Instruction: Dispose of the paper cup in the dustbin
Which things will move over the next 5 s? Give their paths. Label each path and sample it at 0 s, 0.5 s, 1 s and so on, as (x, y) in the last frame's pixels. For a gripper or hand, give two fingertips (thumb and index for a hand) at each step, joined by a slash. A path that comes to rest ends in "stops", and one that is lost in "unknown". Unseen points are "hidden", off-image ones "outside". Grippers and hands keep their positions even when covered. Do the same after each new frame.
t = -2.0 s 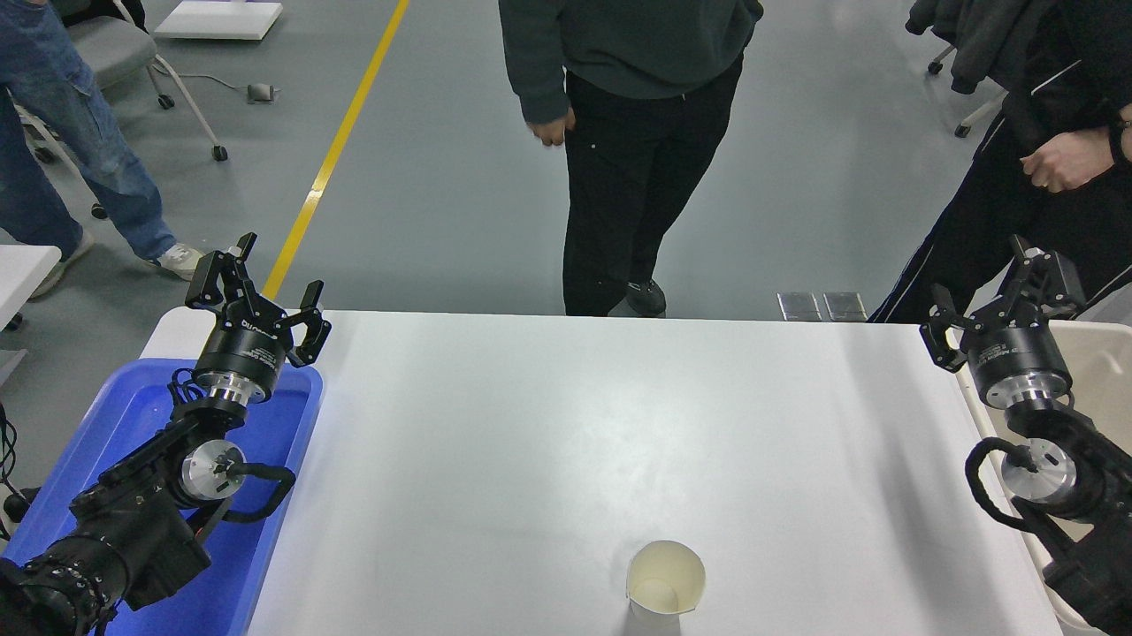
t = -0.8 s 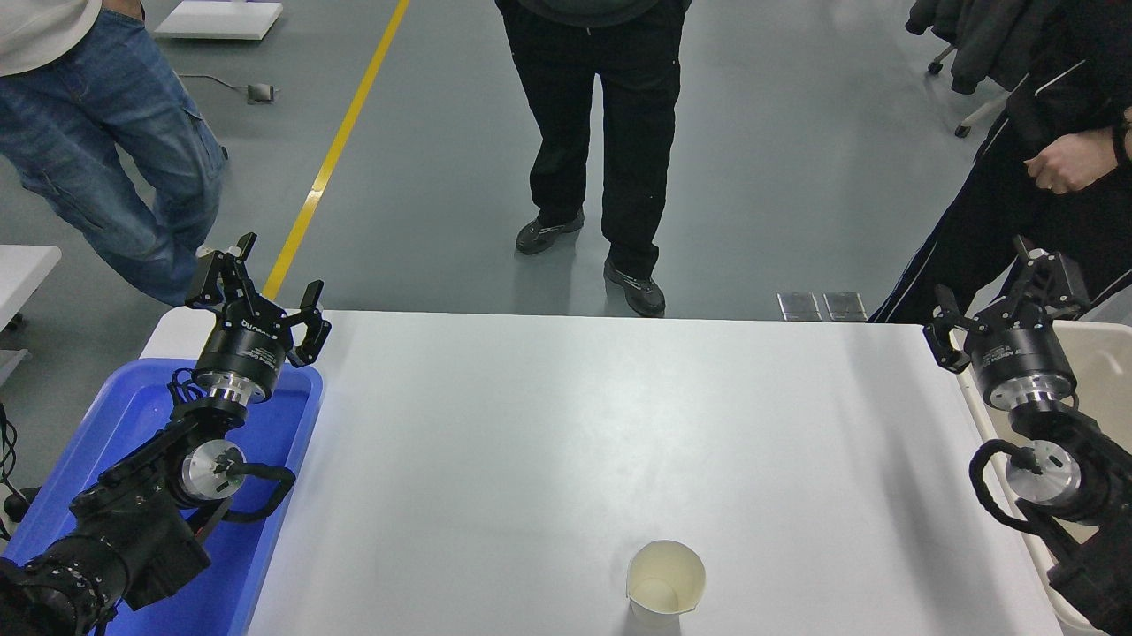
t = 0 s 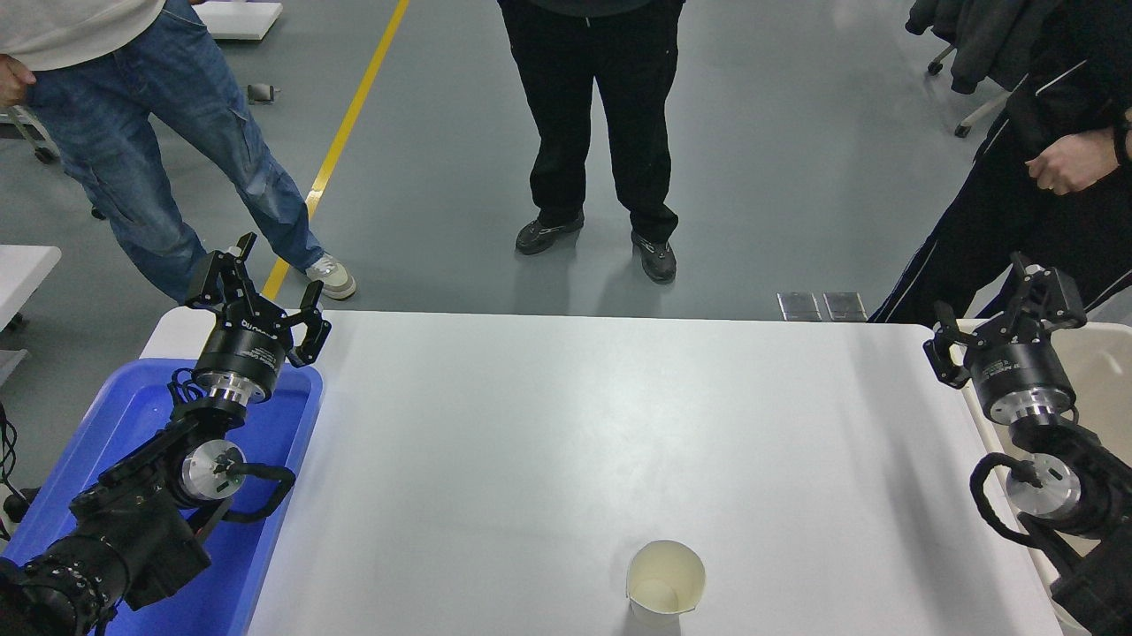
white paper cup: (663, 590) (663, 590) (663, 590) (663, 590) (663, 590) (663, 590) (663, 590) (663, 590) (665, 586) (670, 576) (662, 537)
left bystander hand: (34, 79)/(25, 97) (63, 73)/(49, 87) (97, 72)/(79, 83) (116, 64)/(100, 77) (108, 53)/(94, 71) (115, 51)/(101, 67) stops
robot's right gripper: (1021, 250)/(949, 295) (1019, 227)/(954, 278) (918, 171)/(917, 232) (770, 229)/(814, 252) (682, 401)/(730, 375) (674, 517)/(714, 472) (670, 564)/(709, 518) (670, 579)/(710, 536) (674, 570)/(674, 570) (685, 563)/(685, 563) (681, 547)/(681, 547)

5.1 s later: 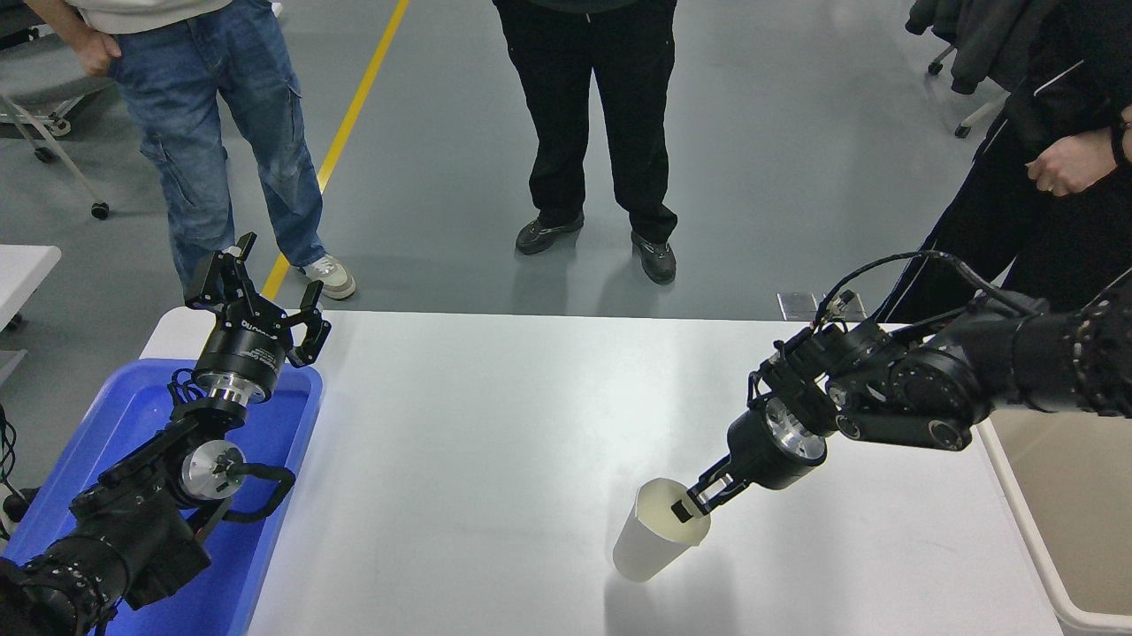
white paper cup: (660, 528) (642, 436) (640, 326) (746, 149) (961, 107) hidden hidden hidden (1120, 448) (1106, 459) hidden
robot's right gripper: (676, 529)/(676, 529) (663, 446)/(663, 446) (660, 330)/(660, 330) (759, 165)/(759, 165) (976, 108)/(976, 108) outside outside outside outside (1126, 470)/outside (1130, 436)/outside

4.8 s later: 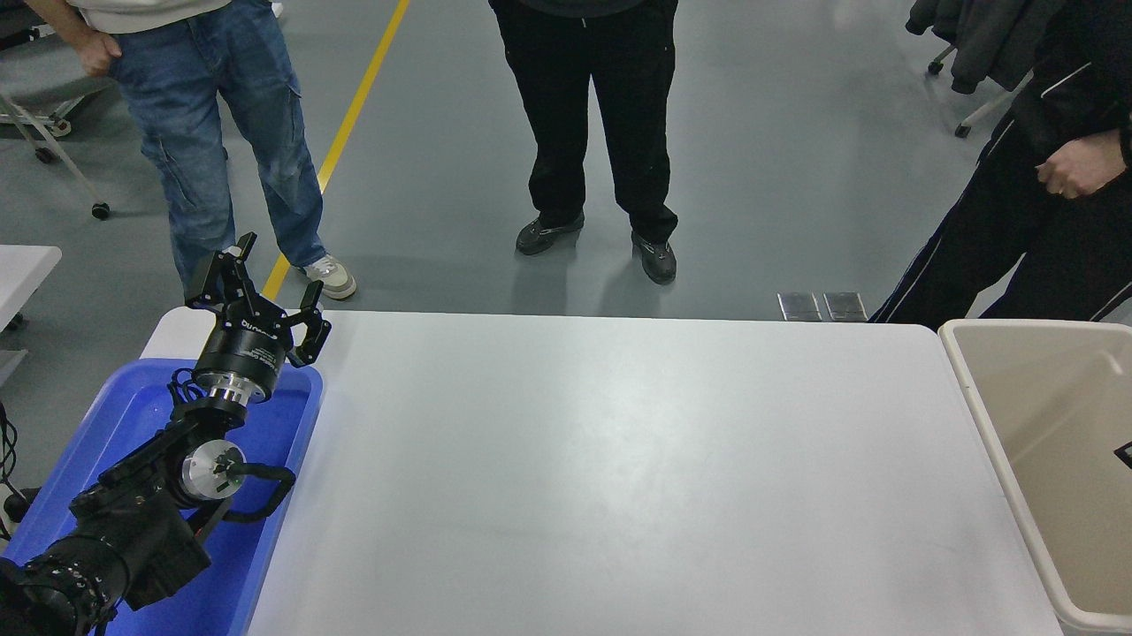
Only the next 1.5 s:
right bystander hand: (1036, 168)/(1042, 182) (1037, 168)/(1041, 183) (1100, 182)/(1086, 215) (1081, 251)/(1074, 270)
robot's right gripper: (1125, 447)/outside (1130, 364)/outside (1127, 169)/(1121, 243) outside/(1083, 108)

